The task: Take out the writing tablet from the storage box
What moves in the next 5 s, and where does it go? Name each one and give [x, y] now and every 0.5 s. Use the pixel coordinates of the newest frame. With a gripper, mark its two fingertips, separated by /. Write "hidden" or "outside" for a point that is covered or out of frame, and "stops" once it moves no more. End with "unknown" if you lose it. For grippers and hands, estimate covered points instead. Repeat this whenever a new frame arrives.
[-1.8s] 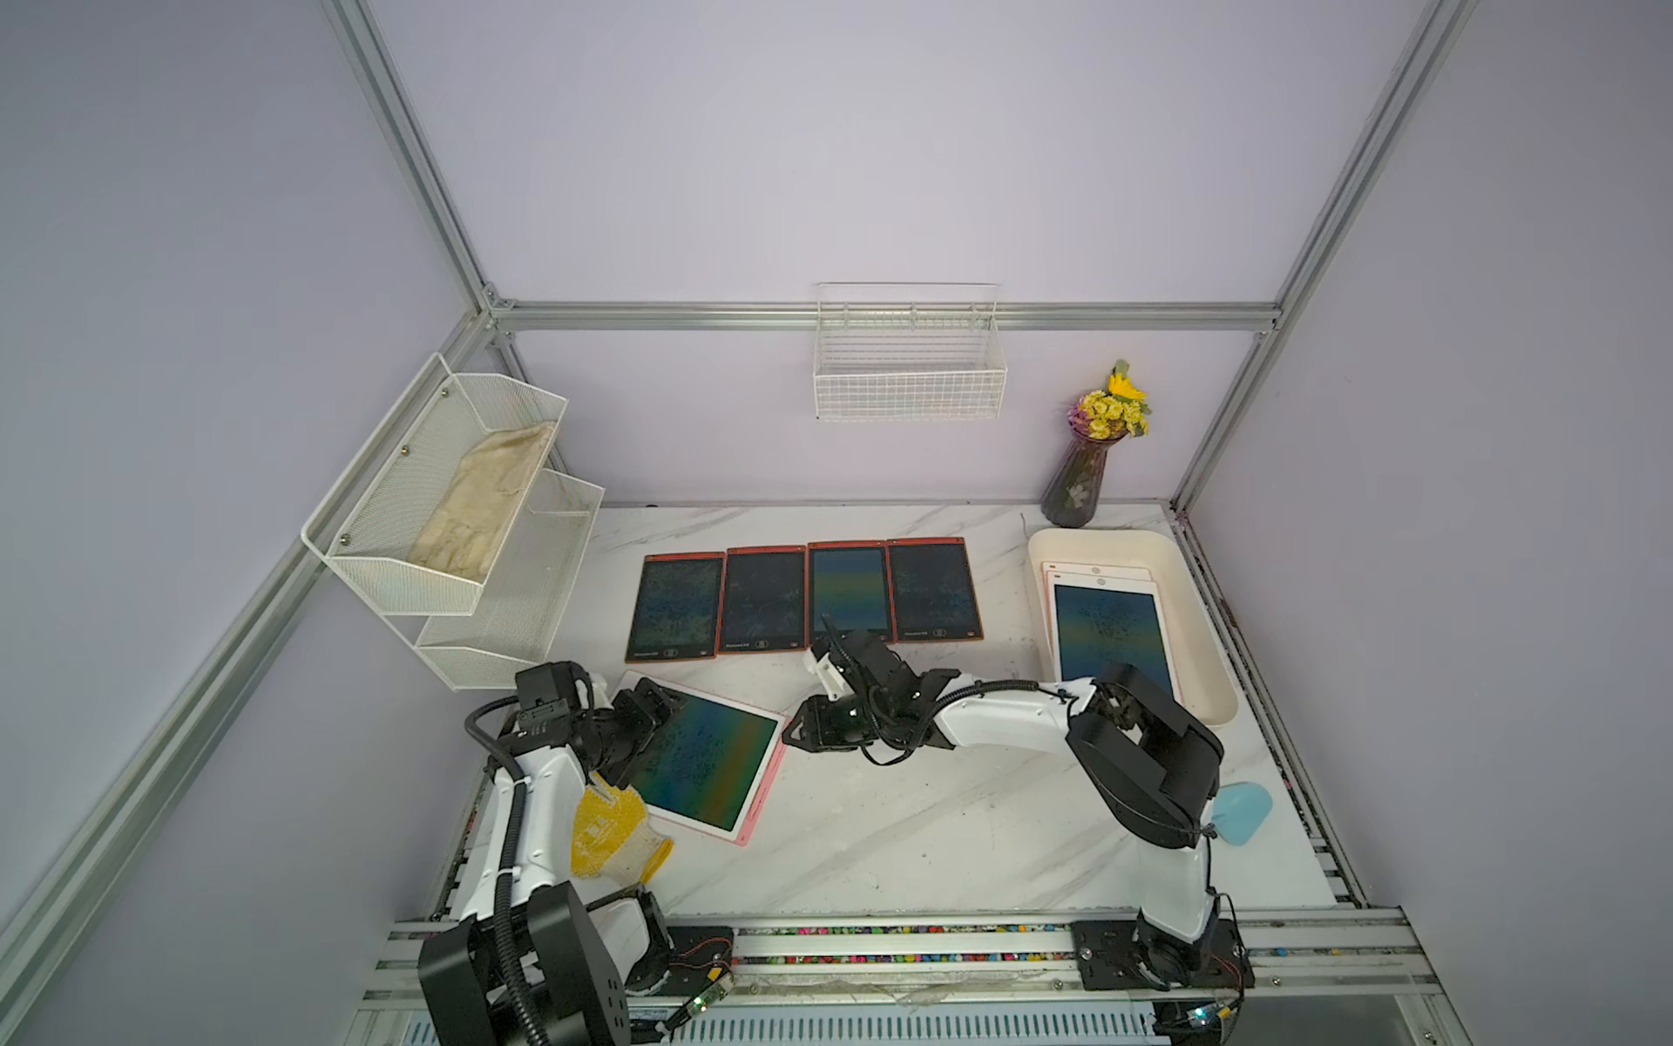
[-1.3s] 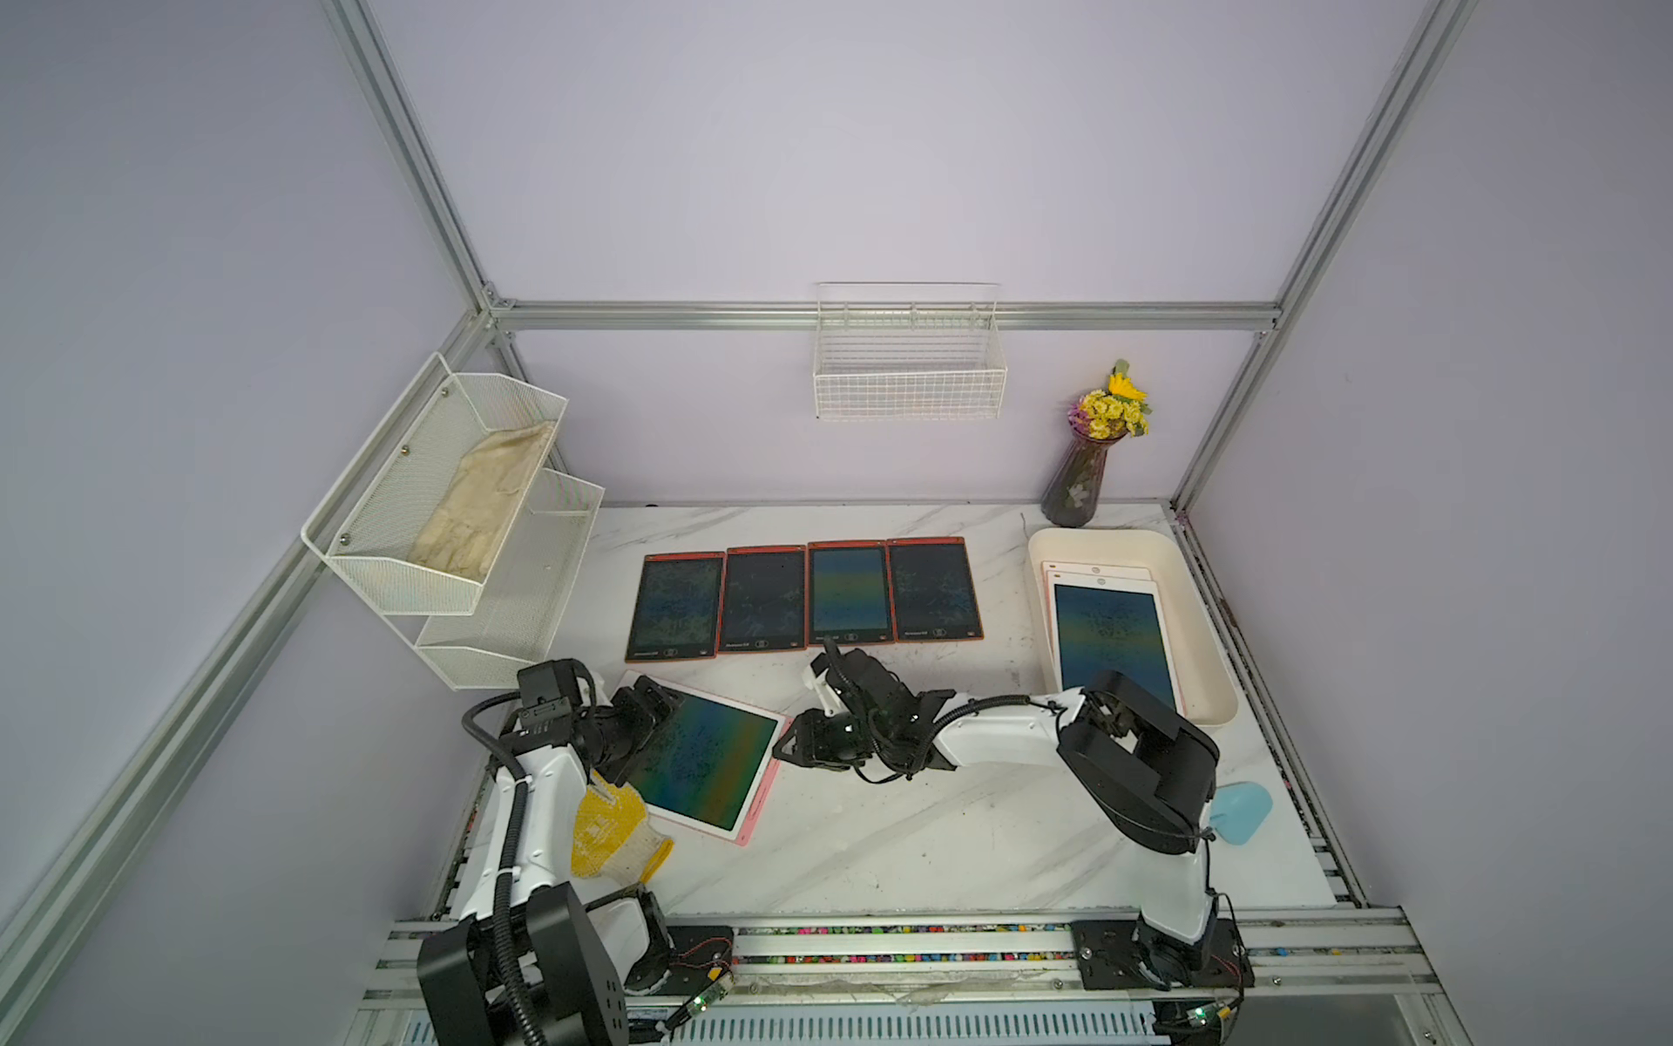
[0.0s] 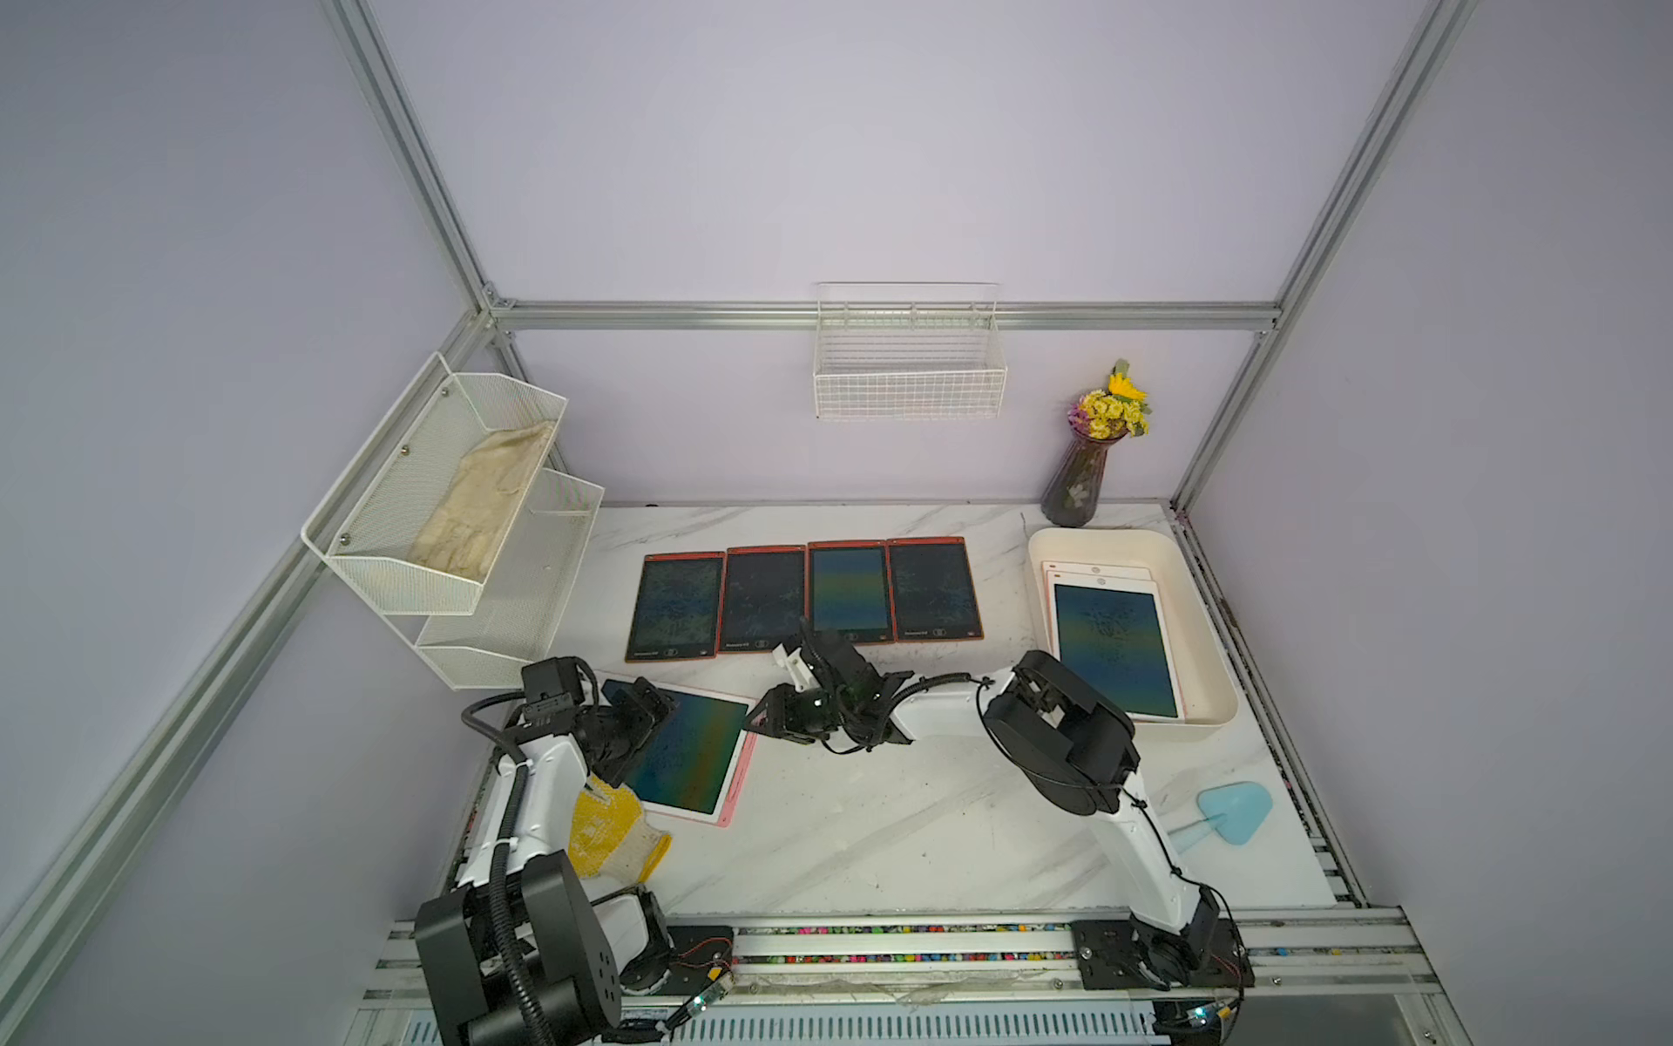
robot's left gripper: [642, 751]/[676, 703] [648, 761]/[685, 715] [663, 728]/[700, 689] [675, 709]/[713, 673] [690, 686]/[726, 653] [693, 677]/[730, 644] [675, 711]/[717, 674] [638, 782]/[676, 726] [617, 840]/[643, 770] [607, 846]/[609, 774] [596, 856]/[599, 783]
robot's right gripper: [746, 723]/[762, 726] [743, 709]/[759, 712] [746, 687]/[760, 692] [759, 683]/[773, 688] [774, 681]/[789, 684] stops

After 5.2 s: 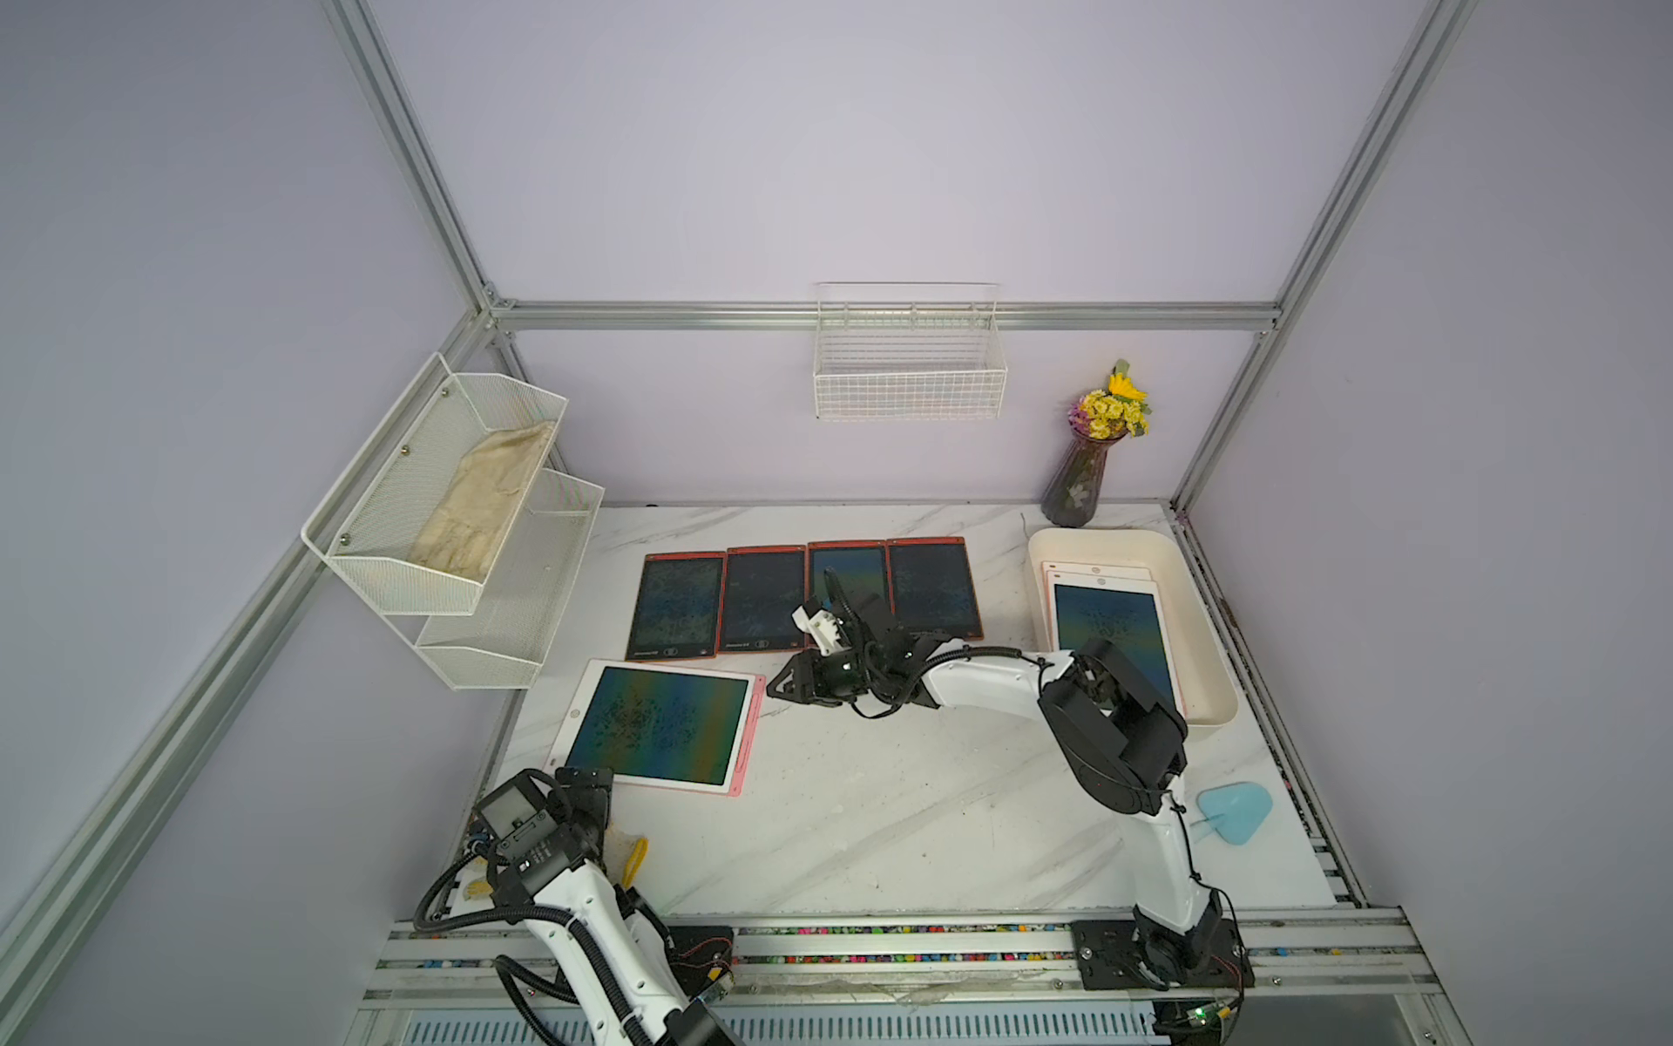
robot's left gripper: [598, 851]/[601, 779] [601, 847]/[605, 775] [612, 857]/[615, 781] [597, 843]/[606, 766] [648, 762]/[691, 702] [782, 652]/[844, 627] [903, 630]/[963, 625] [951, 639]/[1010, 639] [962, 644]/[1021, 644] [980, 654]/[1039, 655] [983, 654]/[1042, 655]
robot's right gripper: [770, 689]/[785, 690] [776, 670]/[792, 671] [788, 659]/[802, 661] [801, 659]/[814, 661] [955, 545]/[970, 553] [1116, 548]/[1135, 564] [1139, 583]/[1162, 601] [1147, 604]/[1176, 624] [1151, 606]/[1181, 627] stops

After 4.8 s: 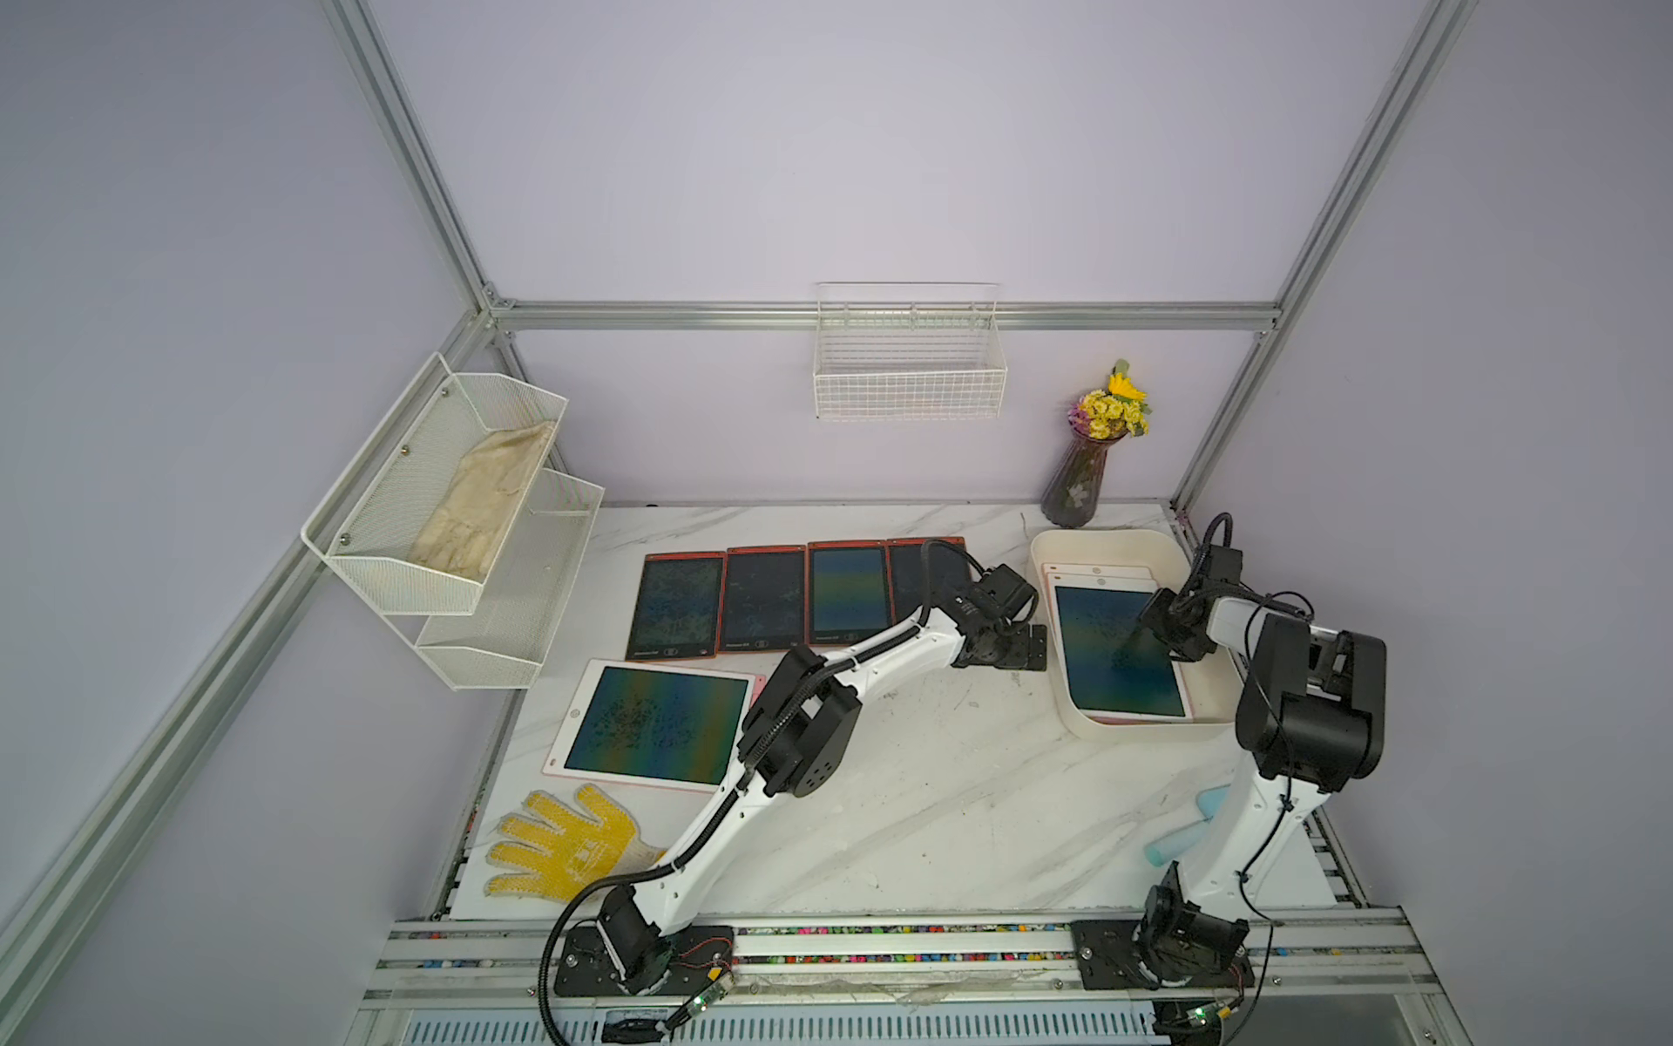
robot's left gripper: [983, 654]/[1042, 654] [987, 654]/[1045, 655] [991, 656]/[1050, 656] [992, 656]/[1050, 656] [993, 657]/[1051, 656] [992, 657]/[1051, 657] [994, 657]/[1052, 655] [988, 658]/[1048, 656] [1005, 662]/[1066, 659] [1041, 682]/[1068, 681] [1026, 693]/[1029, 692]
robot's right gripper: [1148, 618]/[1178, 638] [1141, 618]/[1167, 636] [1136, 623]/[1161, 640] [1158, 616]/[1184, 632] [1145, 626]/[1171, 641] [1135, 629]/[1160, 643] [1102, 636]/[1125, 649] [1131, 602]/[1158, 617] [1131, 595]/[1158, 610] [1129, 591]/[1155, 606] [1124, 614]/[1154, 629]

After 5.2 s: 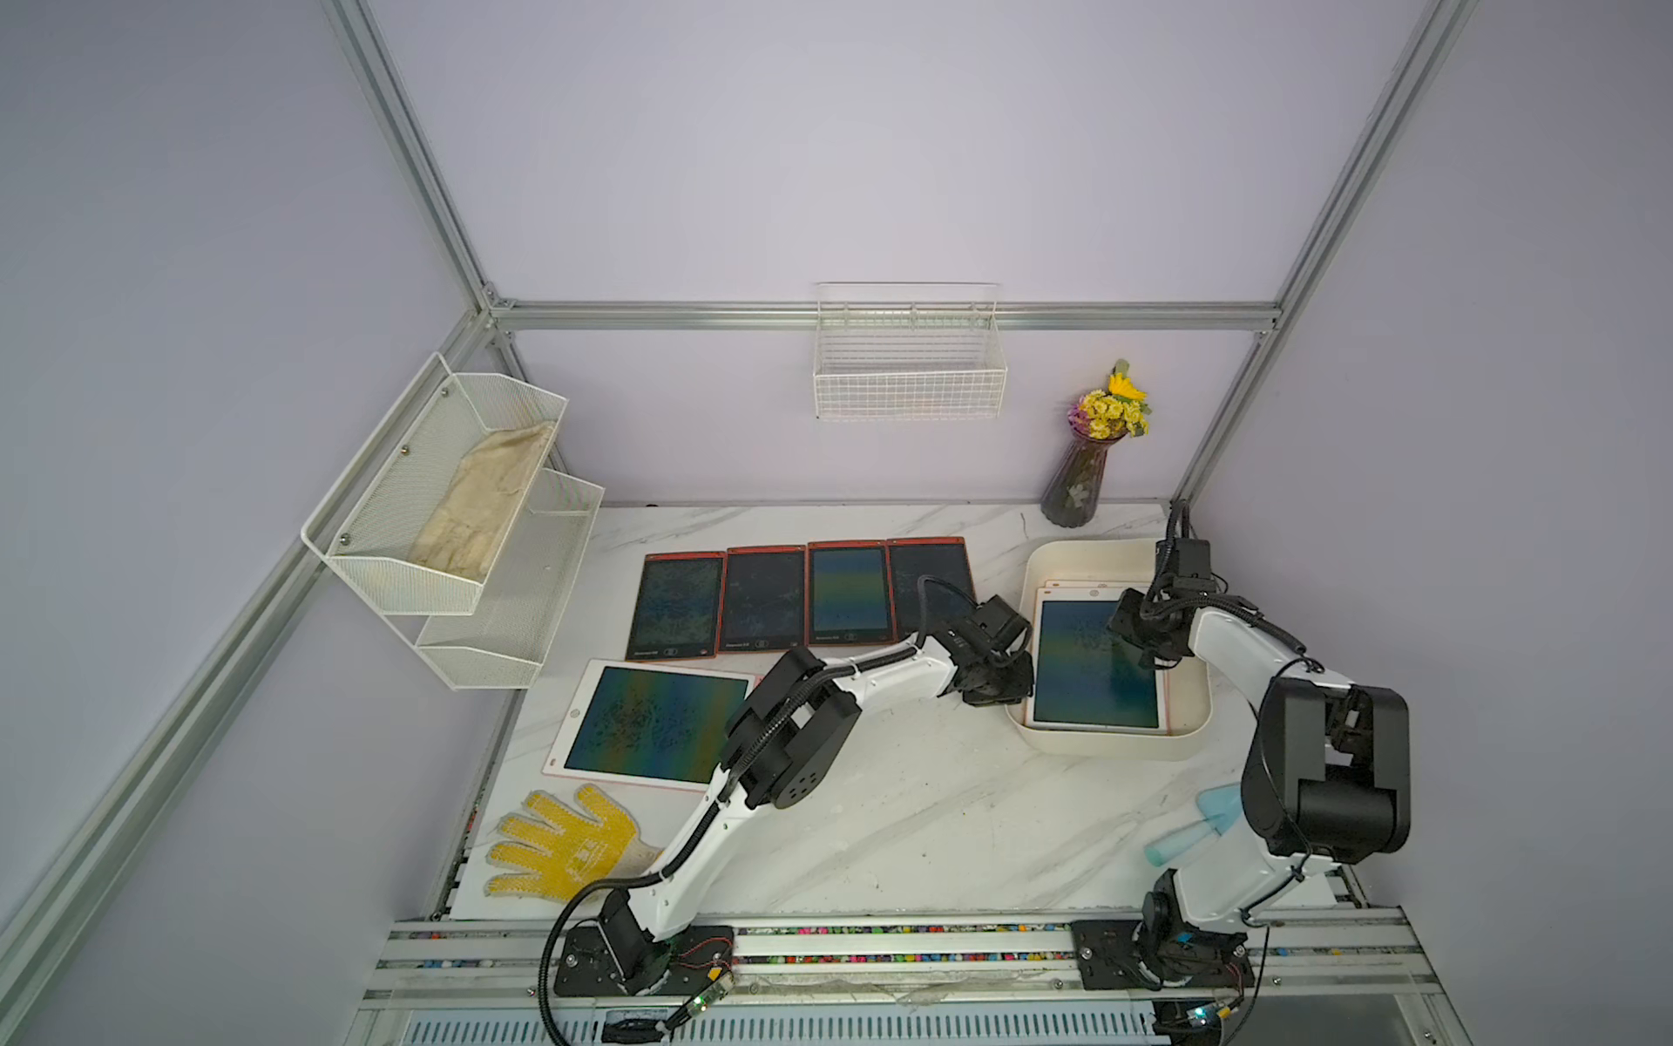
pink and white writing tablet: [1095, 659] [1090, 656] [1090, 656] [1090, 656] [1080, 640] [1071, 631] [1069, 618] [1084, 612] [1098, 599] [1073, 561] [984, 556]
pink and white writing tablet: hidden hidden hidden hidden [1082, 641] [1080, 639] [1094, 646] [1108, 653] stops
robot's left gripper: [1023, 692]/[1024, 692] [1020, 692]/[1021, 692] [1020, 692]/[1021, 692] [1019, 692]/[1020, 692] [1011, 686]/[1012, 686] [1011, 687]/[1012, 687] [1019, 688]/[1031, 687] [1024, 691]/[1049, 689] [1037, 678]/[1068, 678] [996, 613]/[1033, 618] [878, 549]/[921, 568]
robot's right gripper: [1118, 621]/[1148, 635] [1138, 589]/[1168, 603] [1132, 616]/[1162, 628] [1130, 621]/[1161, 633] [1109, 605]/[1135, 616] [1096, 606]/[1108, 612] [1088, 588]/[1091, 589] [1103, 584]/[1106, 585] [1123, 571]/[1126, 572] [1105, 530]/[1108, 531] [970, 530]/[973, 529]

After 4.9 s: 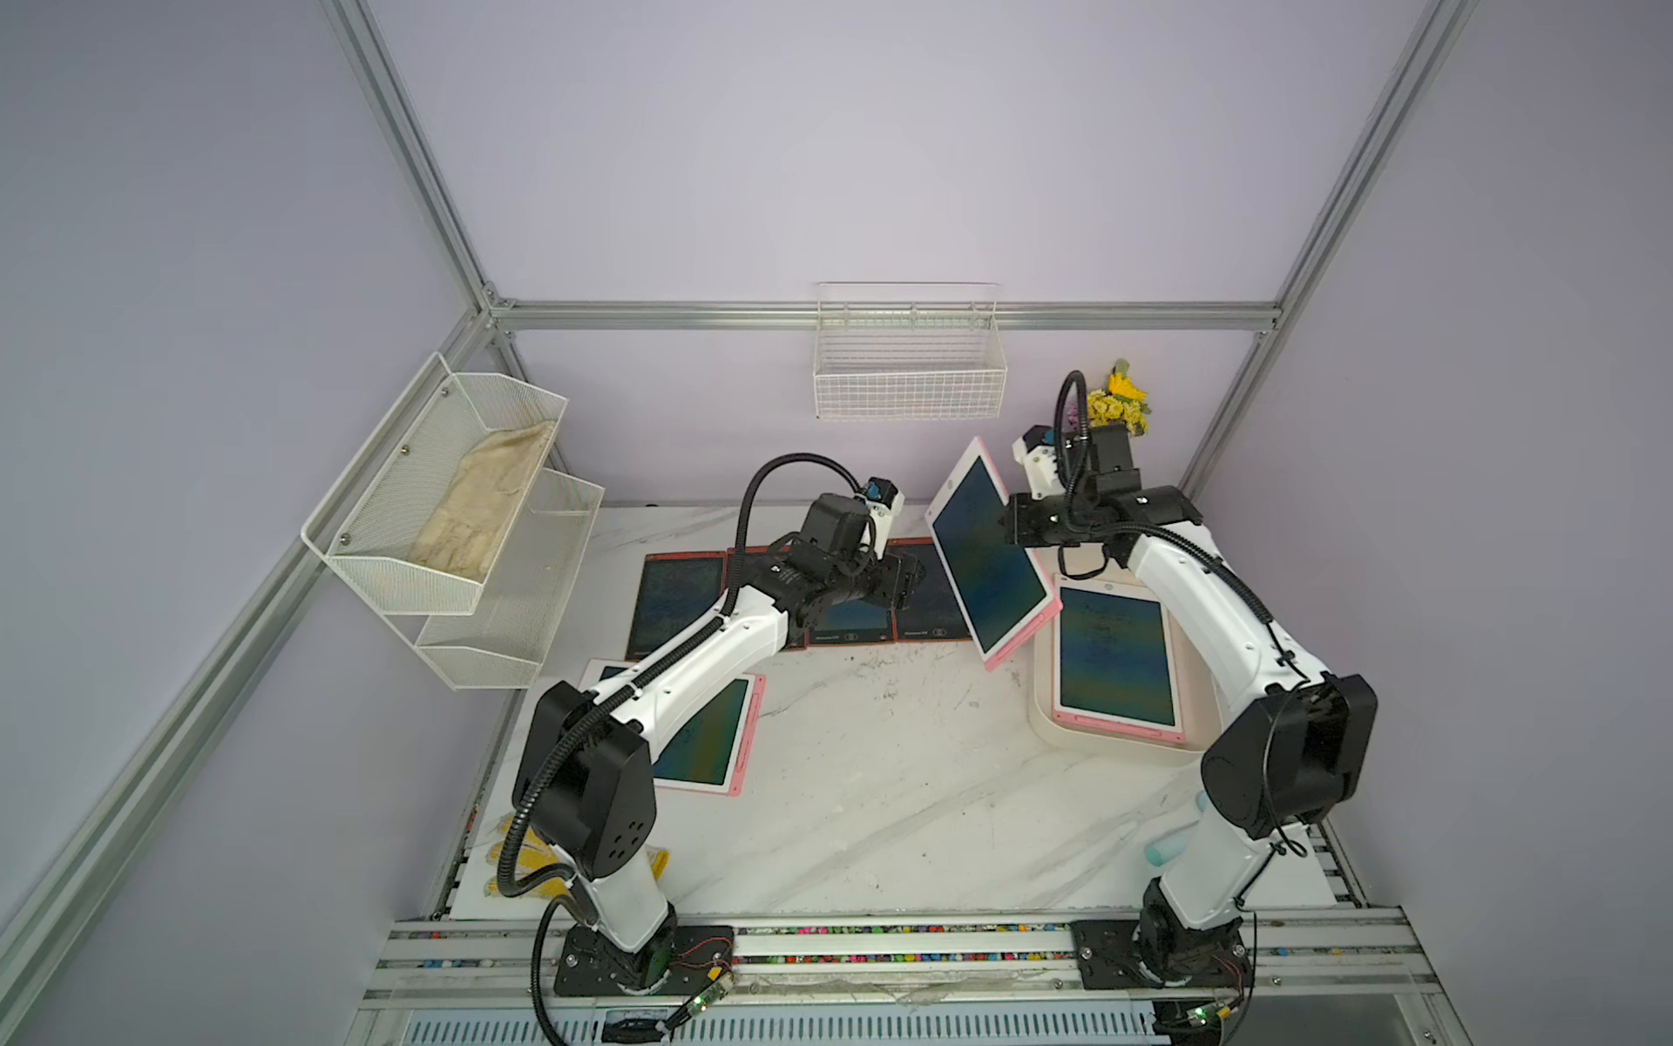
pink and white writing tablet: [991, 552] [957, 573] [910, 583] [899, 597] [889, 610] [880, 613] [893, 606] [922, 623] stops
robot's left gripper: [884, 560]/[925, 573] [829, 517]/[874, 546] [835, 532]/[865, 575] [788, 519]/[817, 563] [795, 540]/[813, 586] [806, 556]/[815, 591] [806, 569]/[811, 584] [808, 591]/[810, 597] [811, 597]/[812, 600] [838, 609]/[847, 622] [845, 600]/[862, 612]
robot's right gripper: [995, 521]/[998, 521] [945, 542]/[948, 541] [901, 556]/[904, 554] [895, 571]/[897, 569] [876, 577]/[878, 575] [867, 585]/[868, 583] [882, 578]/[883, 576] [904, 554]/[906, 549] [900, 563]/[903, 559] [908, 604]/[918, 599] [926, 585]/[948, 586]

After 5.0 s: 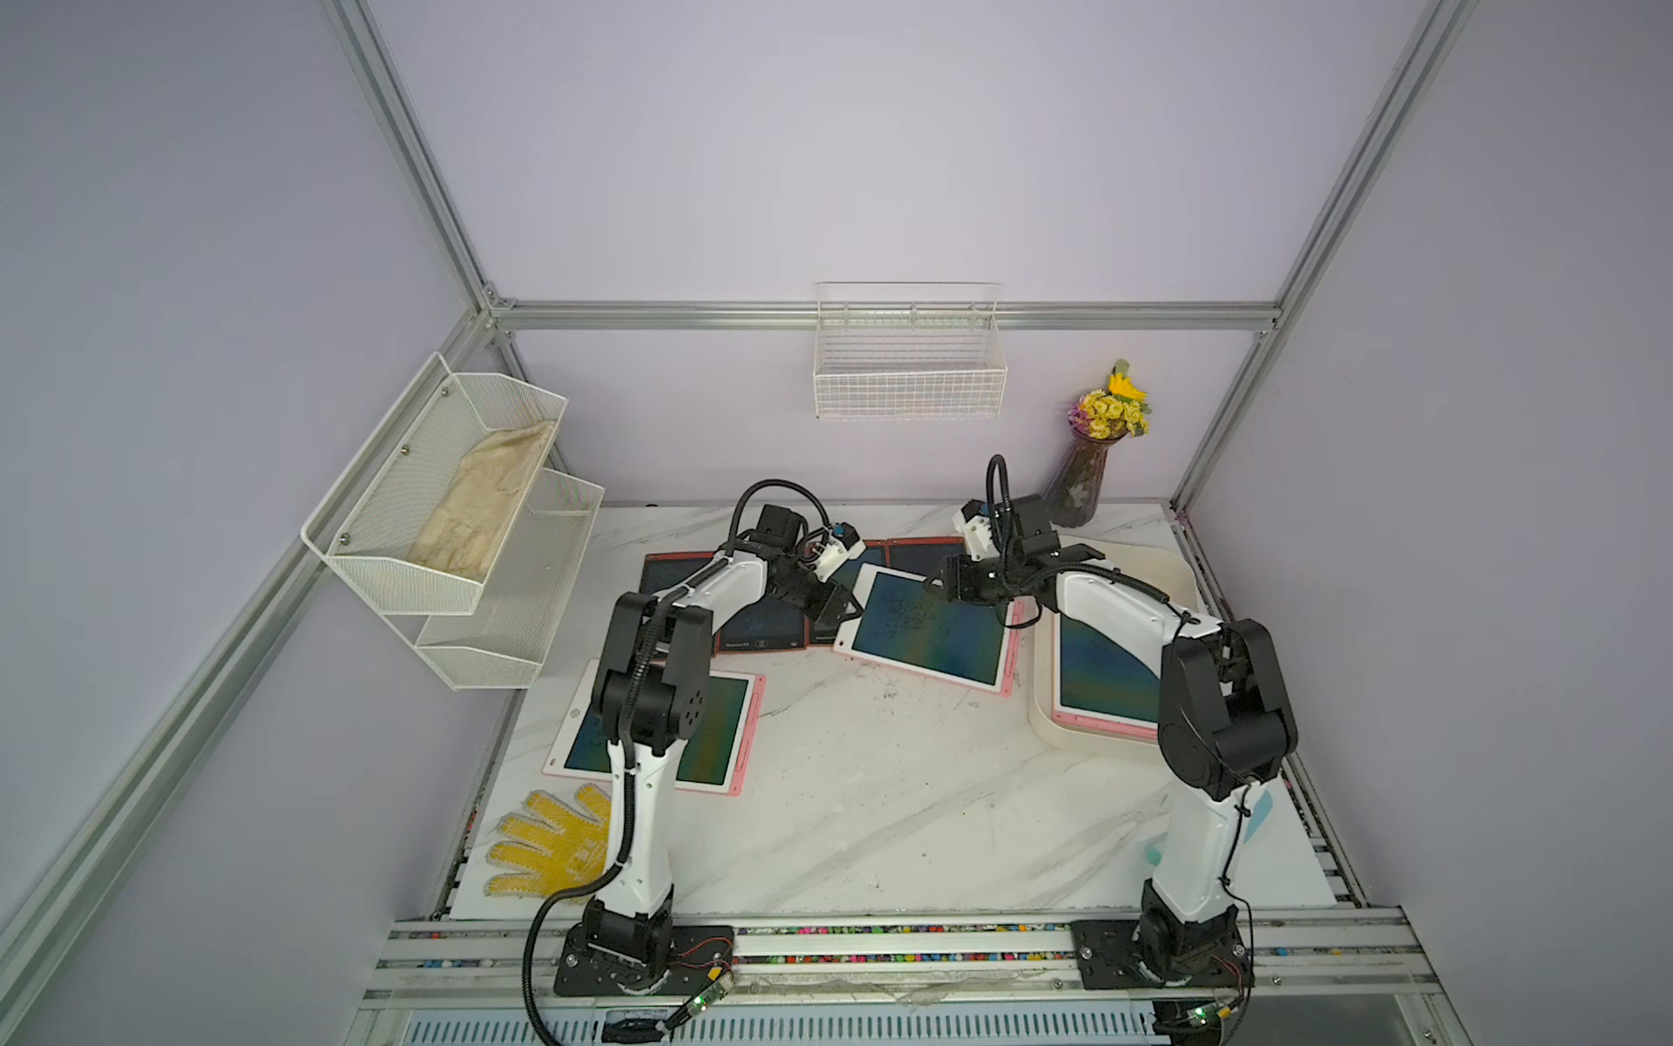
robot's right gripper: [926, 585]/[948, 586] [937, 611]/[966, 618] [961, 612]/[995, 624] [982, 615]/[1018, 631] [990, 617]/[1028, 634] [982, 611]/[1018, 627] [977, 623]/[1006, 635] stops

